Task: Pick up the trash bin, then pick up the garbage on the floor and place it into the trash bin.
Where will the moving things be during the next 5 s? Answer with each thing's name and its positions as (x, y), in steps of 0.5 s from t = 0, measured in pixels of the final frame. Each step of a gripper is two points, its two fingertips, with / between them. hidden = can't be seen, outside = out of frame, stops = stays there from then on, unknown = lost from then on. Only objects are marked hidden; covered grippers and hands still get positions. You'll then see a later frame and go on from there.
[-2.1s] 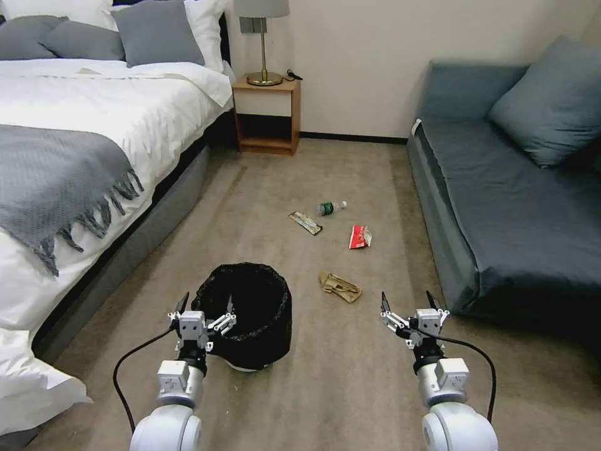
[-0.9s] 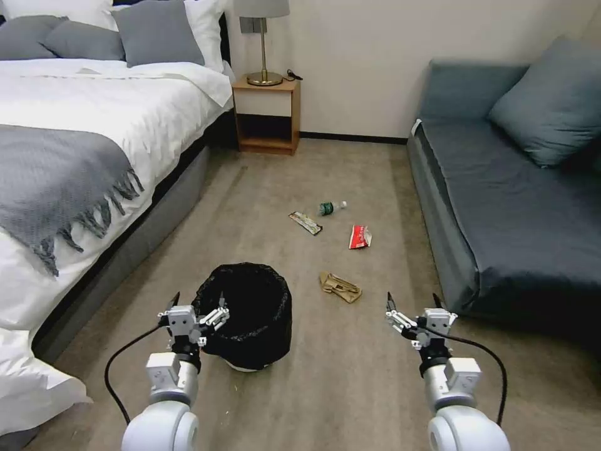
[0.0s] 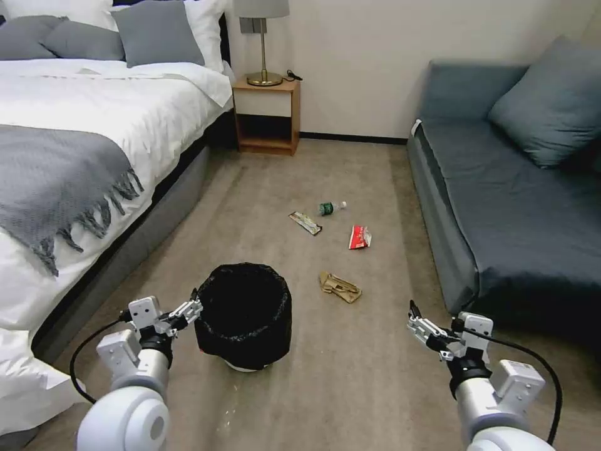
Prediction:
trash bin with black liner: (242, 317) (242, 317) (242, 317) (243, 316) (244, 316) (246, 316) (247, 319) (237, 318) (220, 316) (204, 313) (192, 310)
robot's left gripper: (152, 306)/(196, 292) (142, 305)/(182, 291) (158, 309)/(195, 295) (175, 310)/(209, 297) (190, 311)/(219, 300) (203, 307)/(215, 303) (207, 309)/(209, 308) (194, 306)/(197, 305) (175, 296)/(177, 296) (151, 286)/(154, 286) (145, 288)/(148, 288)
robot's right gripper: (462, 317)/(412, 306) (449, 322)/(403, 311) (455, 325)/(407, 314) (456, 328)/(407, 318) (458, 331)/(408, 321) (457, 333)/(407, 322) (453, 335)/(404, 325) (451, 336)/(403, 326) (444, 335)/(397, 325) (437, 336)/(392, 326) (436, 342)/(392, 332)

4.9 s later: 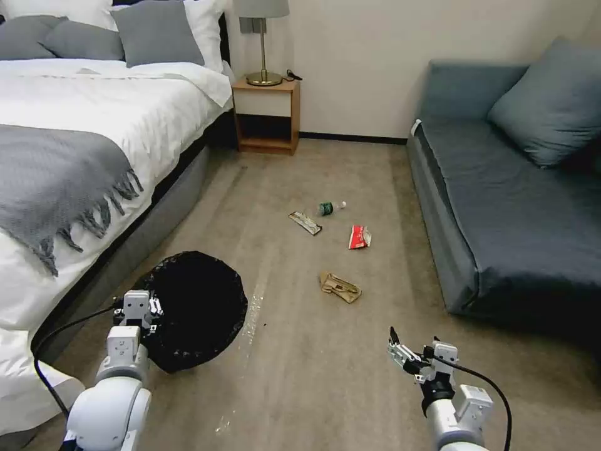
trash bin with black liner: (191, 311) (198, 308) (203, 310) (207, 314) (207, 315) (207, 316) (208, 317) (210, 318) stops
crumpled brown paper bag: (340, 287) (340, 287) (340, 287) (340, 292) (343, 305) (343, 317) (345, 334) (347, 351) (350, 369) (352, 387) (354, 404)
red and white snack bag: (360, 237) (360, 237) (360, 237) (360, 241) (363, 250) (364, 258) (366, 269) (368, 281) (371, 293) (374, 304) (377, 315)
robot's left gripper: (147, 288)/(150, 288) (155, 282)/(158, 283) (162, 283)/(165, 283) (169, 289)/(172, 289) (169, 289)/(172, 290) (170, 291)/(172, 291) (171, 292)/(174, 292) stops
robot's right gripper: (436, 342)/(392, 332) (428, 336)/(387, 327) (426, 331)/(387, 322) (424, 336)/(385, 326) (424, 338)/(386, 329) (424, 341)/(385, 332) (424, 343)/(386, 334) (423, 345)/(384, 336) (422, 345)/(384, 336) stops

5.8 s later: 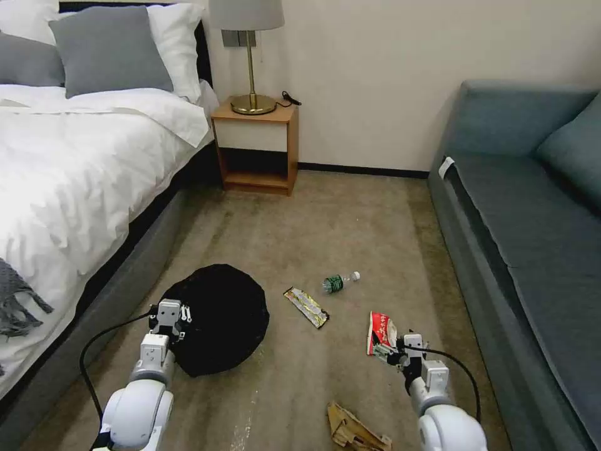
trash bin with black liner: (214, 320) (211, 321) (218, 324) (222, 325) (223, 326) (224, 326) (226, 326) (230, 326) (234, 326) stops
crumpled brown paper bag: (357, 432) (357, 432) (357, 432) (357, 432) (356, 429) (356, 422) (349, 393) (324, 334) (286, 294) (263, 304) (253, 316)
robot's left gripper: (182, 295)/(184, 295) (180, 293)/(182, 294) (186, 298)/(188, 298) (189, 297)/(192, 298) (192, 299)/(194, 299) (192, 300)/(194, 300) (194, 299)/(196, 299) (203, 299)/(206, 299) (205, 298)/(207, 299) (205, 296)/(207, 296) (210, 298)/(212, 298)
robot's right gripper: (406, 332)/(371, 339) (391, 351)/(362, 369) (372, 393)/(350, 423) (372, 409)/(351, 441) (370, 417)/(356, 440) (365, 423)/(361, 429) (356, 404)/(356, 404) (325, 327)/(325, 327) (291, 300)/(290, 300) (258, 311)/(258, 311) (263, 320)/(257, 324)

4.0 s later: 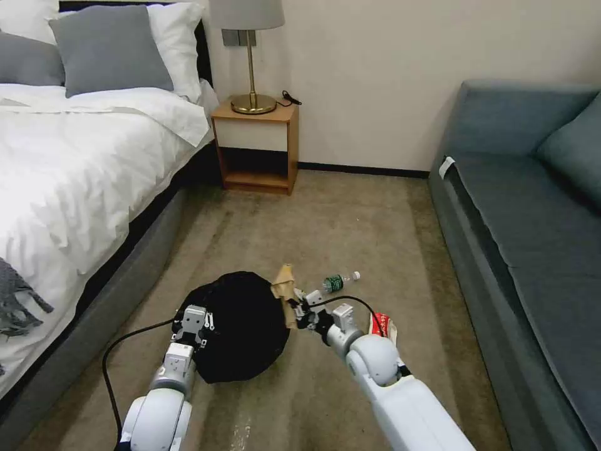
crumpled brown paper bag: (286, 294) (263, 304) (253, 316) (238, 331) (228, 340) (227, 342) stops
robot's right gripper: (291, 300)/(290, 300) (258, 311)/(258, 311) (263, 320)/(257, 324) (268, 315)/(245, 330) (303, 304)/(273, 322) (358, 310)/(330, 322) (392, 323)/(363, 330) (402, 334)/(373, 339) (398, 338)/(377, 343) (392, 343)/(385, 344) (390, 344)/(390, 344)

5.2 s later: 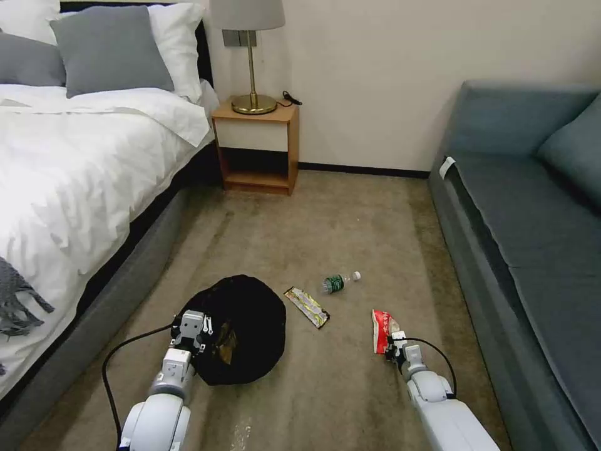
red and white snack bag: (385, 332) (367, 311) (349, 290) (311, 295) (279, 314) (274, 325) (269, 336) (268, 340) (265, 342) (254, 346) (245, 347)
robot's right gripper: (391, 340)/(390, 341) (382, 317)/(382, 317) (362, 293)/(362, 293) (319, 295)/(319, 295) (281, 328)/(280, 328) (279, 342)/(278, 342) (285, 340)/(273, 350) (294, 336)/(265, 359) (298, 337)/(267, 362) (299, 337)/(269, 361) (301, 327)/(269, 349)

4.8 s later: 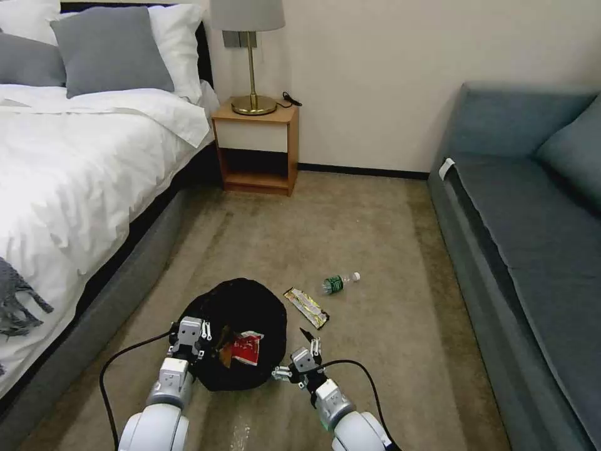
trash bin with black liner: (233, 334) (229, 332) (223, 329) (207, 327) (191, 325) (180, 323) (175, 324) (172, 326) (173, 327) stops
crumpled brown paper bag: (225, 348) (223, 346) (216, 344) (200, 342) (184, 340) (173, 338) (168, 339) (165, 341) (166, 342) stops
red and white snack bag: (246, 348) (243, 345) (238, 343) (222, 340) (207, 338) (196, 336) (192, 336) (189, 338) (190, 339) stops
robot's left gripper: (203, 307)/(205, 308) (199, 306)/(201, 306) (191, 303)/(194, 304) (176, 301)/(179, 301) (150, 297)/(153, 297) (142, 296)/(145, 297) (136, 296)/(139, 296) (129, 299)/(132, 300) (133, 299)/(136, 299) (136, 299)/(139, 299) (140, 299)/(143, 299)
robot's right gripper: (300, 333)/(269, 356) (303, 316)/(271, 336) (312, 299)/(280, 316) (319, 293)/(289, 308) (324, 295)/(295, 309) (325, 293)/(300, 308) (319, 292)/(295, 307) (320, 300)/(296, 314) (327, 303)/(304, 316) (328, 309)/(305, 321) (331, 312)/(309, 323)

